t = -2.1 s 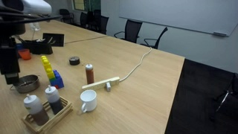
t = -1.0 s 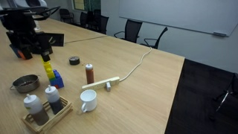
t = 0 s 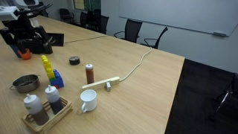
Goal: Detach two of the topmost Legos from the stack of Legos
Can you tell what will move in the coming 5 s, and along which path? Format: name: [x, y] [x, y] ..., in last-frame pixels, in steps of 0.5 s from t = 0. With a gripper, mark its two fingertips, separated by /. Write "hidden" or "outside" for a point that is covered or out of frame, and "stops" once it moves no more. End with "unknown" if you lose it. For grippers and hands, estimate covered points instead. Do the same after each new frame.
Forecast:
large yellow Lego piece: [46, 64] [46, 64] [46, 64] [46, 64] [46, 64] [46, 64] [51, 62] [51, 61] [51, 59] [47, 60] [41, 61]
small yellow Lego brick: [51, 74] [51, 74] [51, 74] [51, 74] [51, 74] [51, 74] [53, 73] [55, 72] stops
multicoloured Lego stack: [55, 78] [55, 78] [55, 78] [55, 78] [55, 78] [55, 78] [58, 77] [60, 76] stops
gripper: [46, 51]/[26, 53] [51, 52]/[33, 56] [51, 52]/[33, 56] [53, 54]/[35, 59] [55, 57]/[38, 61] [57, 59]/[42, 63] [56, 60]/[47, 63] [55, 61]/[49, 63] [54, 58]/[49, 60] [55, 54]/[49, 55] [50, 48]/[44, 50]

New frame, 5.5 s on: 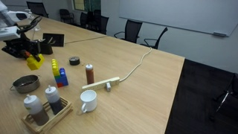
large yellow Lego piece: [35, 62] [33, 75] [31, 88] [32, 91] [34, 92] [36, 93] stops
gripper: [39, 60]/[31, 62] [33, 75]/[27, 75] [31, 90]/[26, 89] [34, 94]/[30, 92] [40, 88]/[29, 86] [42, 72]/[26, 73] [54, 61]/[38, 65] [57, 59]/[41, 64] [60, 61]/[45, 66] [61, 66]/[46, 70] [63, 68]/[52, 71]

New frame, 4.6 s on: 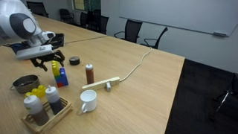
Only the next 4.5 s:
small yellow Lego brick: [56, 71] [57, 71] [57, 70] [57, 69] [57, 67] [57, 65] [54, 71] [48, 83] hidden hidden
gripper: [62, 66]/[47, 70] [62, 69]/[52, 72] [60, 70]/[54, 71] [60, 68]/[54, 70] [60, 67]/[54, 68] [61, 62]/[55, 64] [56, 72]/[51, 72] [50, 83]/[45, 83] [51, 92]/[47, 90] [51, 89]/[44, 86]

